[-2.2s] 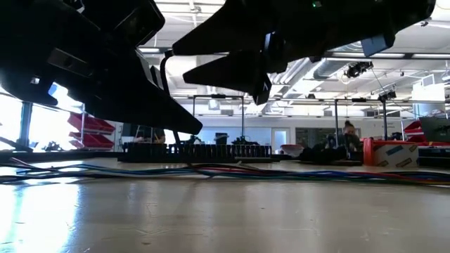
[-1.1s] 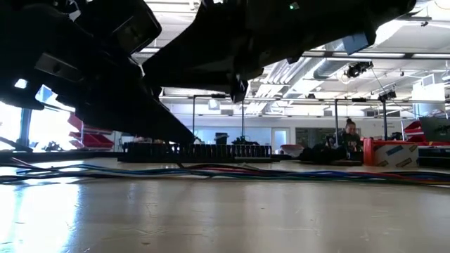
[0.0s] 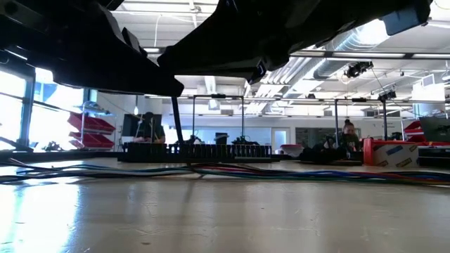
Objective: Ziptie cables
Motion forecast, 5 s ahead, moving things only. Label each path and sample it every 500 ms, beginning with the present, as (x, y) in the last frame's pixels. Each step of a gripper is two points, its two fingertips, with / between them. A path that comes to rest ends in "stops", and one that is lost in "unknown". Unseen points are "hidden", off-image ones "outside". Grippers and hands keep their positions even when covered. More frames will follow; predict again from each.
black zip tie: (179, 134) (179, 134) (179, 134) (180, 138) (180, 146) (179, 153) (180, 154) (181, 155) (192, 153) (213, 144) (218, 136)
robot's left gripper: (186, 87)/(185, 87) (187, 89)/(187, 89) (184, 95)/(184, 95) (183, 96)/(183, 96) (176, 115)/(176, 115) (174, 127)/(174, 127) (174, 127)/(174, 127) (175, 127)/(175, 127) (177, 124)/(177, 124) (181, 116)/(181, 116) (181, 111)/(181, 111)
robot's right gripper: (161, 73)/(161, 73) (171, 28)/(177, 41) (166, 51)/(167, 52) (167, 68)/(167, 68) (206, 92)/(207, 93) (221, 149)/(234, 156) (214, 165)/(224, 171) (215, 167)/(218, 168) (213, 157)/(213, 157) (211, 127)/(211, 127) (228, 106)/(228, 106)

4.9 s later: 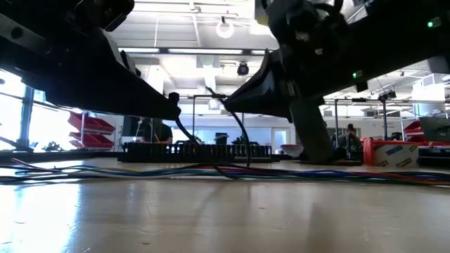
black zip tie: (218, 138) (214, 137) (210, 135) (209, 134) (208, 133) (206, 130) (201, 119) (196, 107) (195, 119) (195, 118) (197, 114)
robot's left gripper: (180, 114)/(180, 114) (181, 109)/(181, 109) (181, 109)/(181, 109) (181, 110)/(181, 110) (181, 110)/(181, 110) (182, 104)/(182, 104) (189, 102)/(189, 102) (185, 73)/(185, 73) (177, 82)/(177, 82) (177, 83)/(177, 83) (174, 97)/(174, 97)
robot's right gripper: (226, 107)/(226, 107) (214, 121)/(214, 121) (209, 112)/(209, 112) (204, 111)/(204, 111) (206, 114)/(206, 114) (197, 104)/(197, 104) (184, 82)/(184, 82) (178, 60)/(178, 60) (195, 92)/(194, 64) (204, 118)/(204, 117) (200, 101)/(200, 101)

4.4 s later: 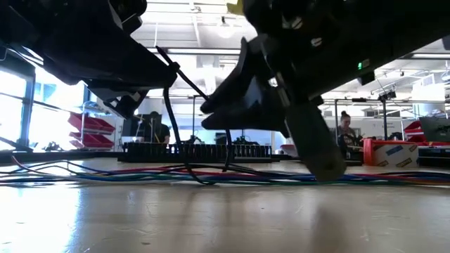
black zip tie: (194, 119) (197, 115) (199, 110) (199, 111) (199, 110) (202, 112) (207, 112) (208, 113) (207, 117) (210, 112) (205, 112)
multicolored cable bundle: (225, 176) (224, 171) (224, 167) (224, 167) (223, 167) (222, 169) (221, 171) (221, 172) (221, 172) (219, 168) (219, 172)
robot's left gripper: (176, 82)/(176, 82) (186, 87)/(186, 87) (168, 105)/(155, 95) (187, 93)/(177, 76) (202, 101)/(195, 89) (203, 96)/(203, 96) (218, 88)/(218, 88) (208, 98)/(208, 98) (207, 98)/(207, 98) (215, 101)/(215, 101) (213, 109)/(213, 109)
robot's right gripper: (204, 124)/(203, 114) (200, 100)/(200, 100) (198, 104)/(198, 104) (197, 104)/(197, 104) (196, 103)/(196, 103) (195, 102)/(195, 102) (189, 84)/(189, 84) (204, 109)/(204, 88) (211, 120)/(211, 119) (207, 103)/(207, 103) (205, 102)/(205, 101)

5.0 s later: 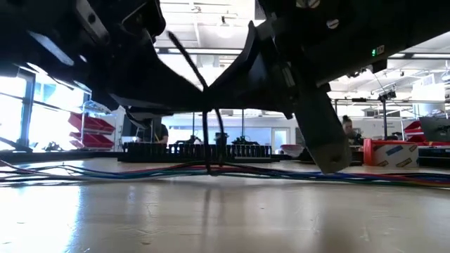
black zip tie: (205, 112) (218, 125) (231, 138) (245, 150) (262, 162) (255, 156) (263, 162) (267, 165) (267, 167) (260, 163) (250, 154)
robot's left gripper: (213, 109)/(213, 109) (208, 140)/(208, 140) (233, 154)/(233, 154) (247, 145)/(247, 145) (243, 139)/(243, 139) (270, 103)/(269, 104) (274, 146)/(265, 170) (272, 157)/(270, 163) (275, 158)/(270, 167) (272, 159)/(272, 159) (269, 146)/(269, 146)
robot's right gripper: (205, 102)/(205, 101) (253, 71)/(255, 51) (255, 67)/(264, 85) (254, 126)/(269, 130) (270, 168)/(278, 166) (269, 163)/(269, 163) (272, 175)/(272, 175) (270, 174)/(270, 174) (271, 175)/(271, 175) (281, 170)/(281, 169) (293, 135)/(289, 125)

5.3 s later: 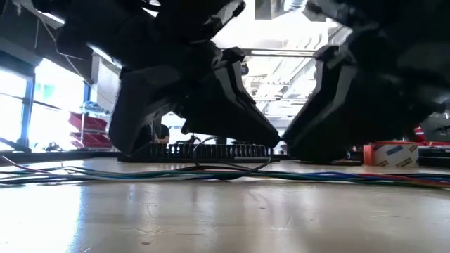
black zip tie: (250, 151) (247, 152) (263, 149) (286, 160) (278, 168) (276, 156) (270, 155) (268, 158) (272, 157) (276, 157) (272, 152)
multicolored cable bundle: (219, 174) (219, 174) (212, 168) (183, 166) (170, 166) (176, 145) (174, 143) (165, 155) (162, 162) (159, 168) (161, 171)
robot's left gripper: (278, 139)/(278, 139) (275, 145)/(275, 145) (241, 145)/(241, 145) (166, 162)/(166, 162) (166, 166)/(166, 166) (170, 121)/(170, 121) (171, 122)/(171, 122) (147, 154)/(147, 154) (146, 142)/(138, 145) (158, 159)/(141, 166) (152, 143)/(140, 146)
robot's right gripper: (289, 155)/(285, 144) (284, 151)/(283, 147) (312, 146)/(312, 146) outside (397, 78)/(389, 80) (192, 140)/(203, 134) (176, 138)/(180, 136) (229, 161)/(229, 161) (254, 174)/(254, 174) (252, 173)/(252, 173) (294, 206)/(289, 198)

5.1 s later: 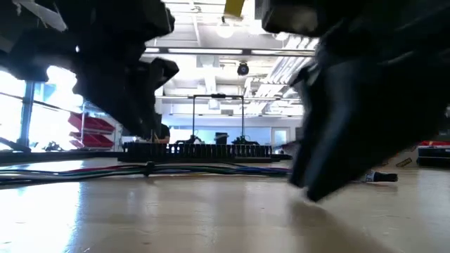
black zip tie: (271, 151) (265, 141) (261, 165) (145, 183) (183, 207) (218, 202) stops
black zip tie: hidden hidden hidden hidden hidden hidden hidden hidden hidden (271, 50) (280, 25)
robot's left gripper: (155, 132)/(144, 134) (205, 133)/(195, 134) (156, 158)/(138, 159) (133, 94)/(123, 94) (118, 81)/(112, 80) (93, 99)/(85, 97) (103, 83)/(98, 81) (132, 101)/(130, 101) (154, 126)/(152, 129) (173, 89)/(168, 89) (216, 10)/(214, 1)
robot's right gripper: (317, 202)/(302, 188) (396, 142)/(362, 133) (363, 207)/(353, 200) (414, 144)/(410, 137) (369, 146)/(356, 146) (360, 166)/(357, 158) (259, 152)/(265, 152) (264, 179)/(264, 179) (276, 126)/(276, 126) (292, 45)/(292, 45) (290, 28)/(290, 28)

